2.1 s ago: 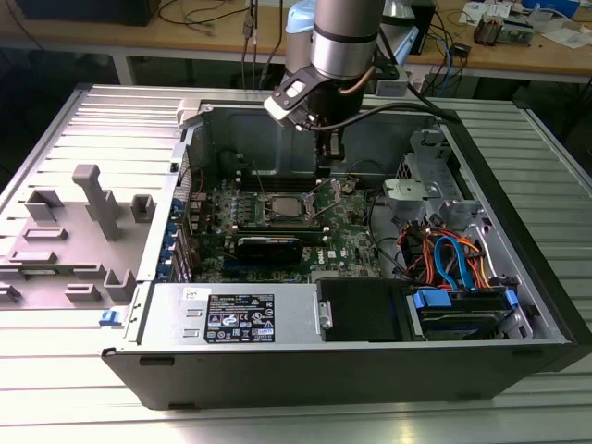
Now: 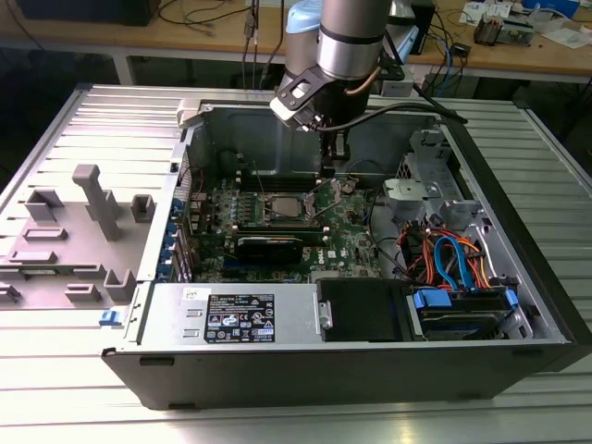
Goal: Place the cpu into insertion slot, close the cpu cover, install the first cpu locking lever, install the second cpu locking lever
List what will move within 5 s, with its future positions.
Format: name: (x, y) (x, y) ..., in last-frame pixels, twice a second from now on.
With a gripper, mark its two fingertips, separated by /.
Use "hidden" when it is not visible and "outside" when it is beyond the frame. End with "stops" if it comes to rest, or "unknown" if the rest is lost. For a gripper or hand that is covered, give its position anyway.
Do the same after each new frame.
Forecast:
gripper: (326, 176)/(326, 176) (326, 176)/(326, 176) (328, 177)/(328, 176) (334, 178)/(334, 178) (340, 180)/(340, 180) (346, 182)/(346, 182) (349, 184)/(349, 184) (349, 185)/(349, 185) stops

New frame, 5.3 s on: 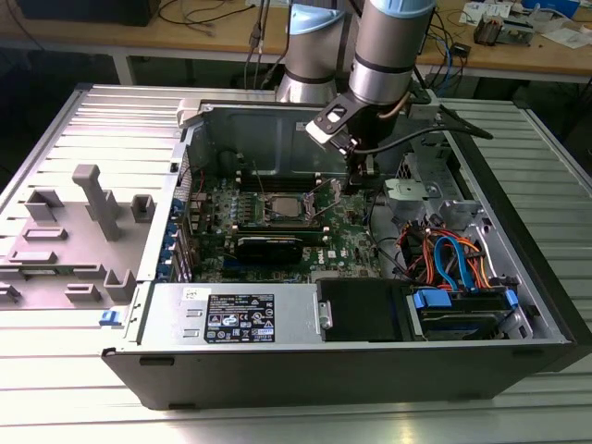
gripper: (350, 191)/(350, 191) (345, 192)/(344, 191) (344, 192)/(343, 191) (343, 192)/(343, 191) (342, 192)/(342, 191) (340, 192)/(340, 191) (340, 192)/(340, 191) (339, 191)/(339, 191) (336, 189)/(336, 189) stops

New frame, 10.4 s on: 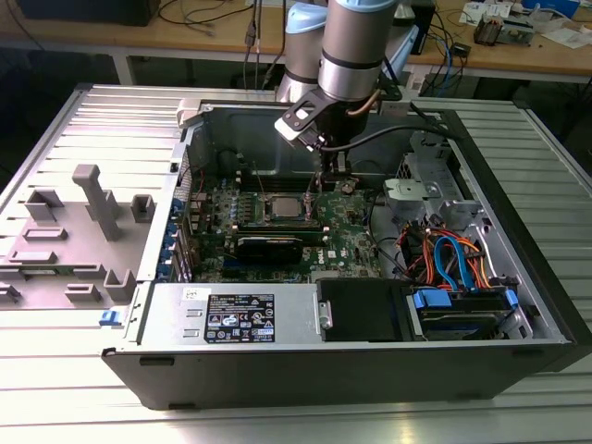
metal cpu cover: (314, 194) (314, 194) (313, 194) (312, 194) (312, 194) (311, 193) (310, 193) (298, 200) (287, 206) stops

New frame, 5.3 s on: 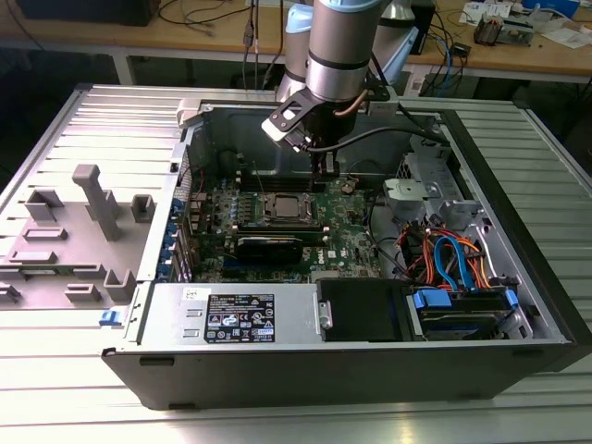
gripper: (317, 190)/(316, 190) (316, 190)/(316, 190) (312, 191)/(312, 191) (308, 191)/(308, 191) (306, 191)/(306, 191) (305, 191)/(305, 191) (305, 191)/(305, 191) (304, 191)/(304, 191) (300, 192)/(300, 191) stops

